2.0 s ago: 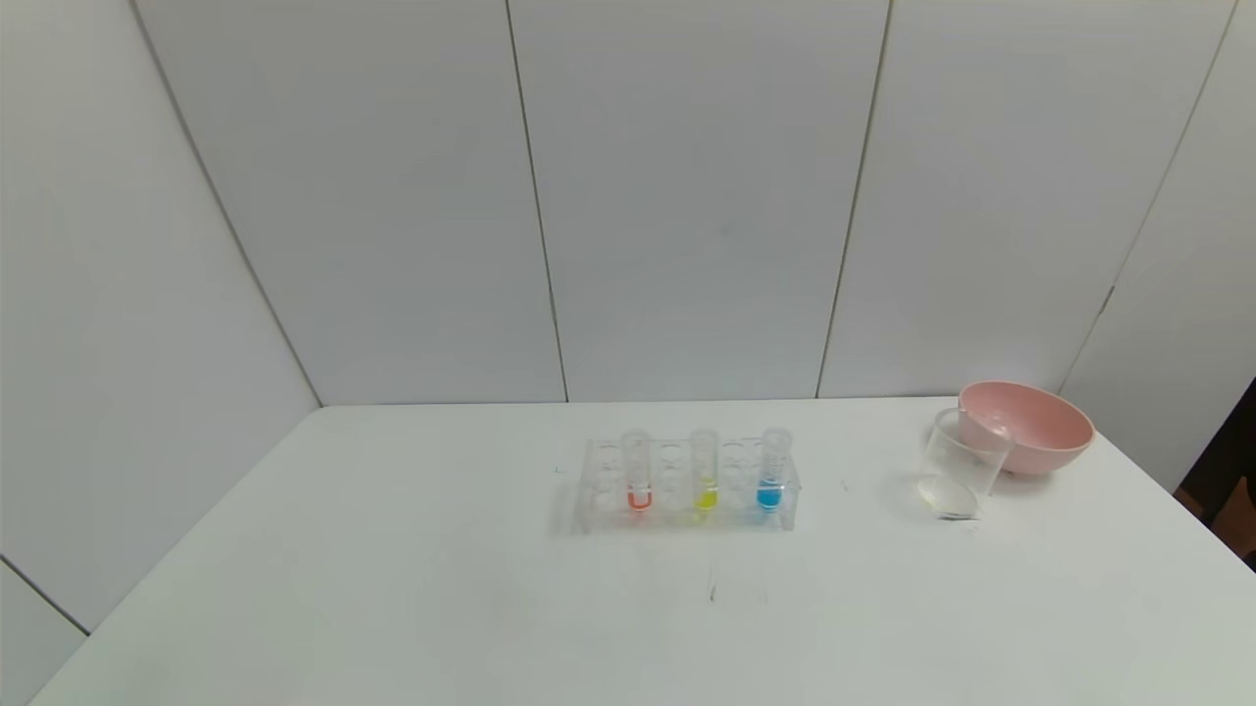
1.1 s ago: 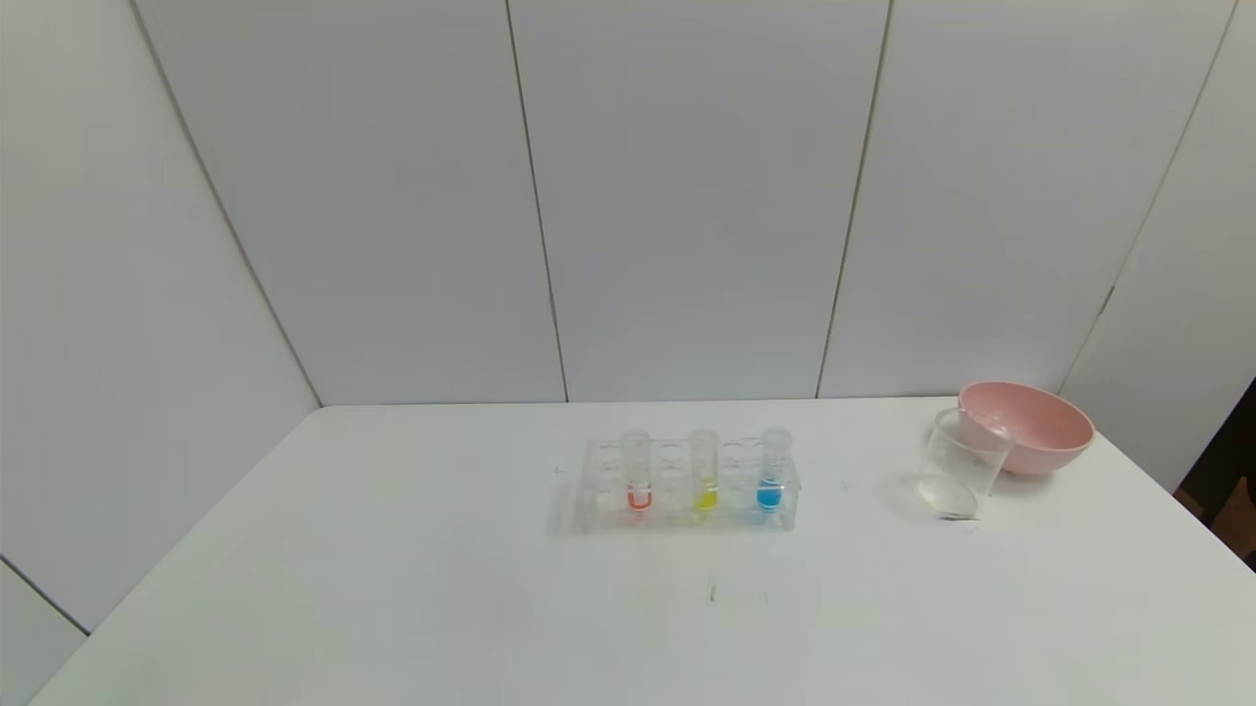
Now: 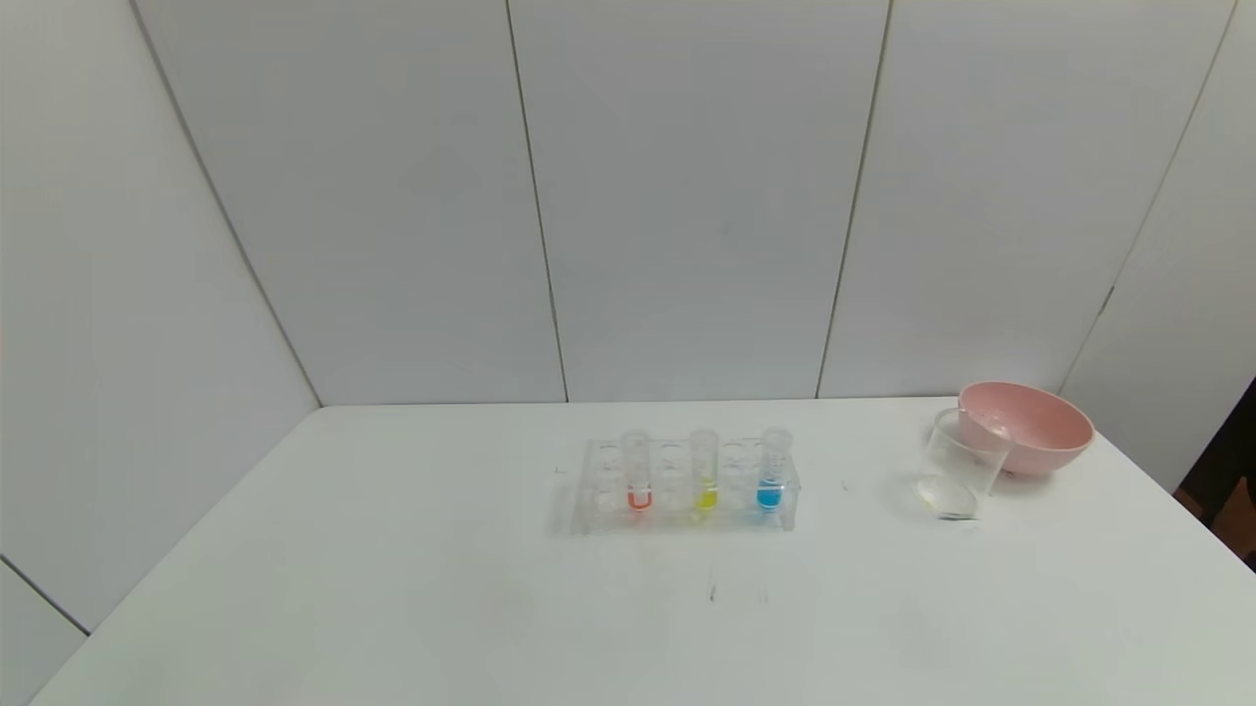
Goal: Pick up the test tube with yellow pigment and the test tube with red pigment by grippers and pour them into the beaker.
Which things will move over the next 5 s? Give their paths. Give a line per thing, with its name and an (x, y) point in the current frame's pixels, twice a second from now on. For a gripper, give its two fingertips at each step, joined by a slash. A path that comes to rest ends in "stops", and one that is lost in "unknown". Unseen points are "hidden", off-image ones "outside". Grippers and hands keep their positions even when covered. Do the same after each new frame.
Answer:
robot's right gripper: outside outside (1146, 507)/(1251, 475) (934, 479)/(1035, 450) (759, 493)/(862, 462) (641, 493)/(739, 463) (578, 501)/(672, 471) (573, 467)/(660, 447) (591, 457)/(674, 441) (594, 451)/(676, 437) (617, 448)/(652, 442)

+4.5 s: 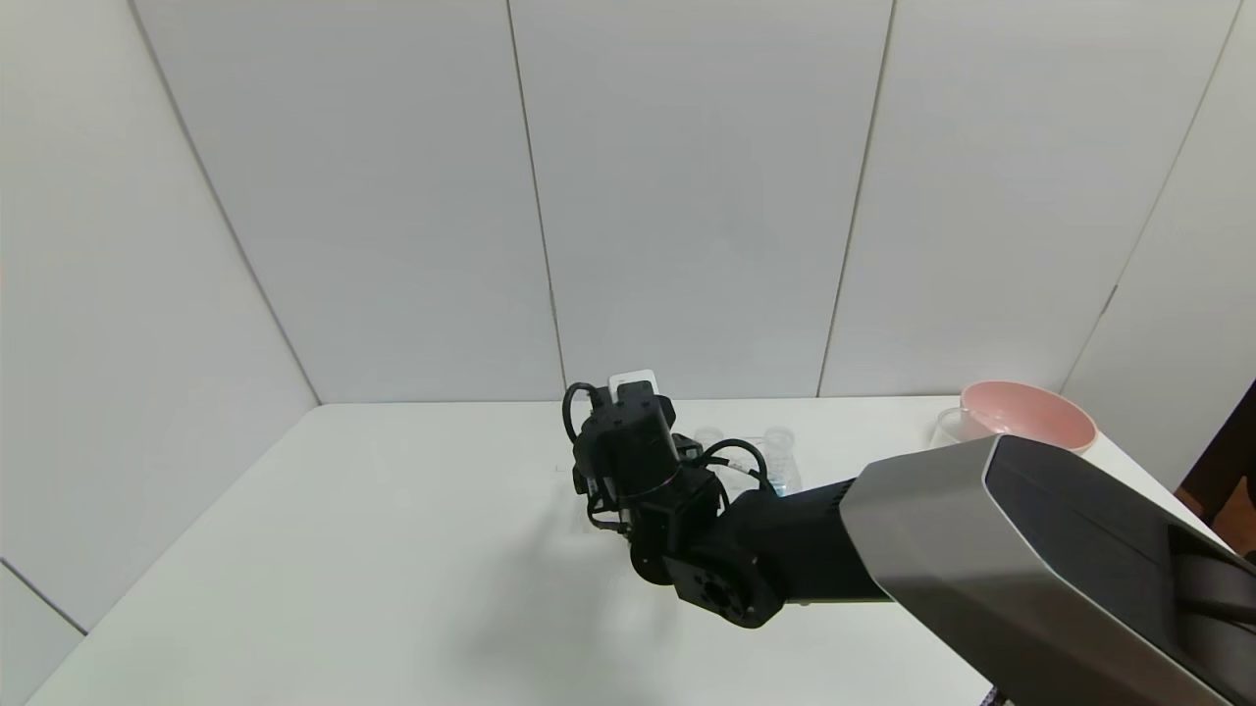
test tube with red pigment: hidden hidden hidden hidden hidden hidden (668, 457) (787, 472) (906, 486) (1013, 454) (1067, 417)
robot's right gripper: (594, 451)/(676, 437) (620, 448)/(649, 443) (623, 449)/(645, 445) (622, 437)/(645, 433) (620, 409)/(645, 405) (620, 392)/(647, 388) (627, 434)/(656, 426) (712, 475)/(740, 464) (877, 459)/(897, 447) (989, 426)/(1003, 414) (1039, 388)/(1052, 376)

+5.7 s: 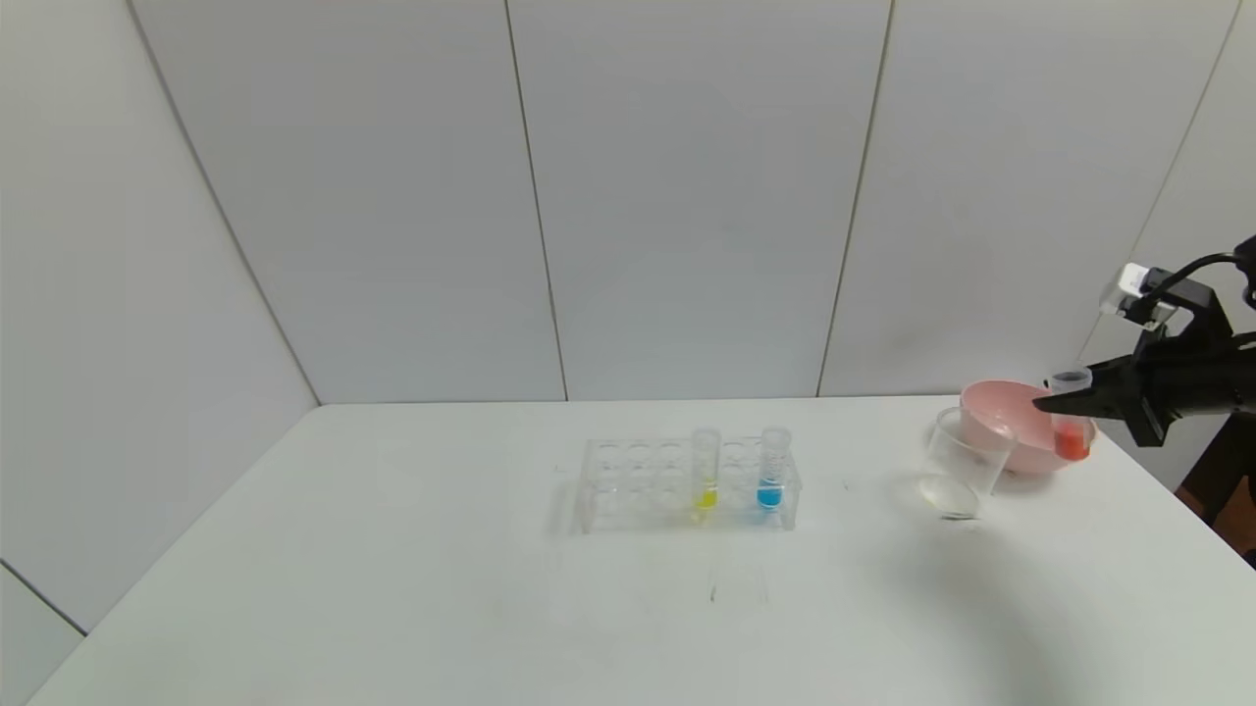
test tube with red pigment: (1070, 414) (1089, 395) (1087, 402) (1075, 390) (1061, 391) (1058, 393) (1058, 393) (1063, 390) (1068, 388) stops
robot's right gripper: (1040, 403)/(1049, 388) (1050, 393)/(1057, 375) (1051, 404)/(1053, 384) (1035, 393)/(1036, 372) (1024, 404)/(1024, 384) (1023, 407)/(1022, 387) (1016, 408)/(1015, 387) (1018, 401)/(1017, 380) (1031, 397)/(1029, 375) stops

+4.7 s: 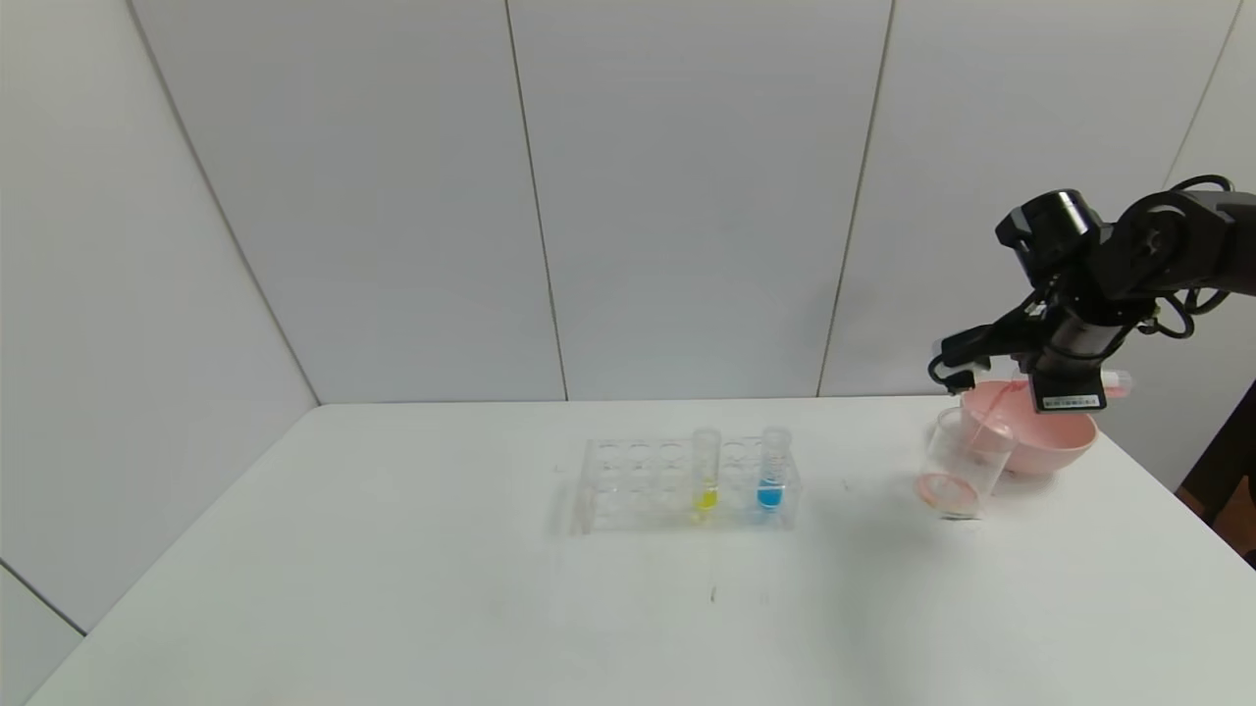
test tube with red pigment: (1070, 382) (1073, 375) (1066, 371) (1066, 369) (1022, 357) (975, 345) (968, 336) (1019, 343) (1039, 356) (1038, 370) (1032, 383)
robot's right gripper: (1037, 397)/(1032, 375) (1039, 394)/(1034, 371) (1033, 391)/(1026, 368) (1035, 389)/(1028, 366) (997, 378)/(995, 355) (942, 340)/(957, 324) (941, 296)/(962, 292) (999, 306)/(1022, 304) (1060, 312)/(1083, 312) (1035, 340)/(1056, 341) (1018, 360)/(1038, 361)

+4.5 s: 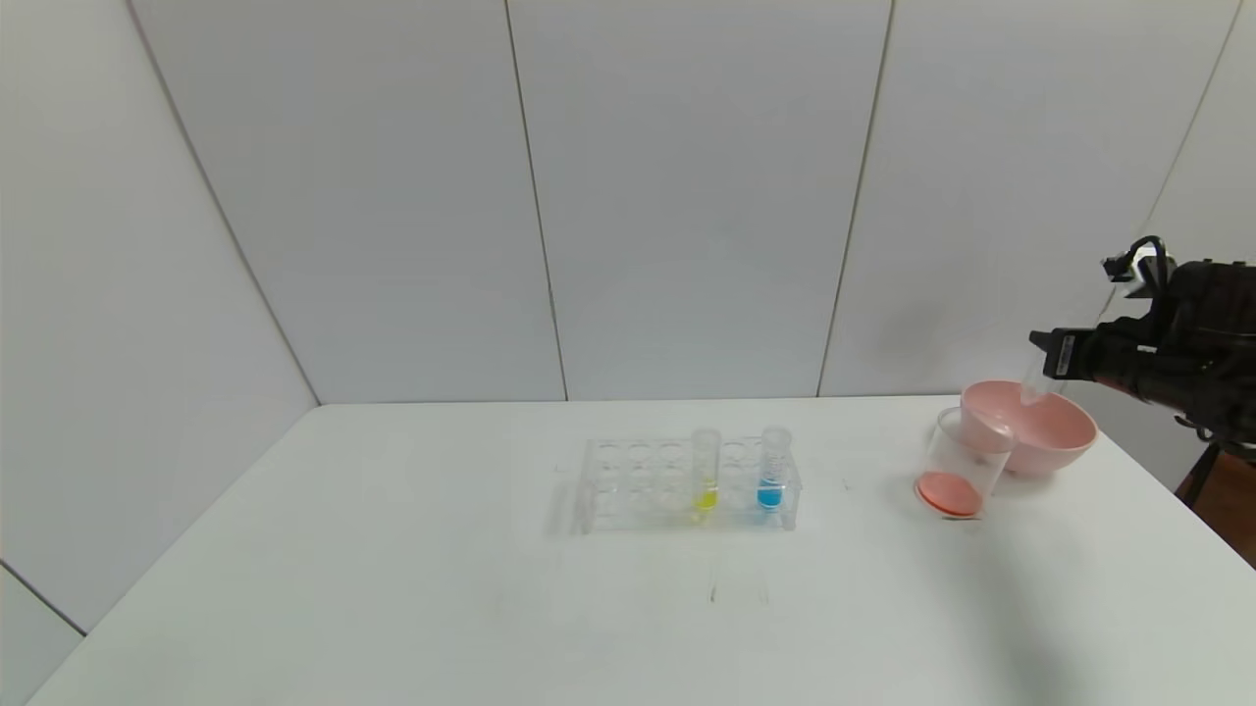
test tube with red pigment: (1038, 369) (1032, 382) (1027, 395) (1021, 418) (1019, 432) stops
robot's right gripper: (1036, 338)/(1058, 338) (1018, 360)/(1039, 361) (1014, 364)/(1041, 364) (1002, 362)/(1058, 362) (994, 351)/(1063, 350) (979, 360)/(1064, 357) (958, 456)/(1069, 455) (890, 508)/(1015, 502) (770, 528)/(896, 513) (671, 498)/(784, 488) (659, 471)/(754, 467)

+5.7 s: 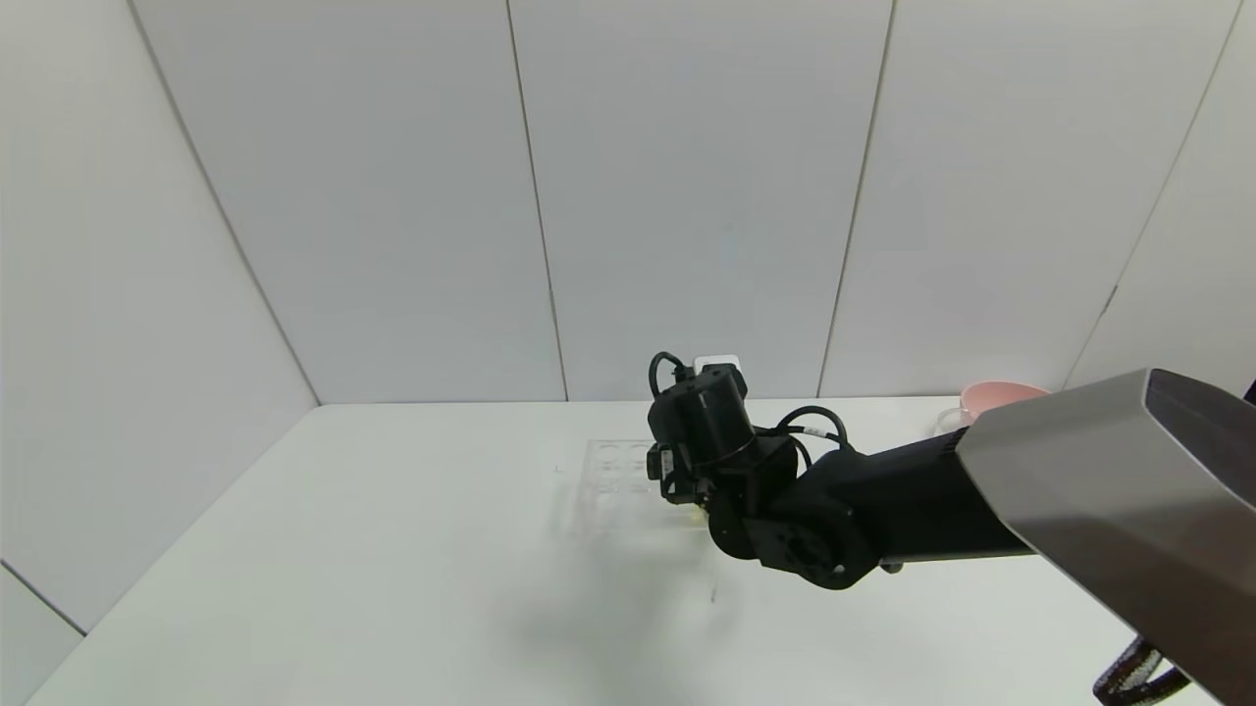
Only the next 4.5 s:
test tube with yellow pigment: (704, 475) (704, 475) (704, 475) (704, 475) (704, 475) hidden (716, 422) (713, 430) (768, 492) (925, 533)
robot's right gripper: (664, 447)/(747, 441) (668, 445)/(748, 439) (670, 448)/(745, 442) (692, 448)/(716, 446) (692, 450)/(716, 448) (693, 436)/(718, 433) (697, 397)/(723, 394) (694, 396)/(721, 392) (724, 468)/(749, 455) (880, 515)/(900, 496)

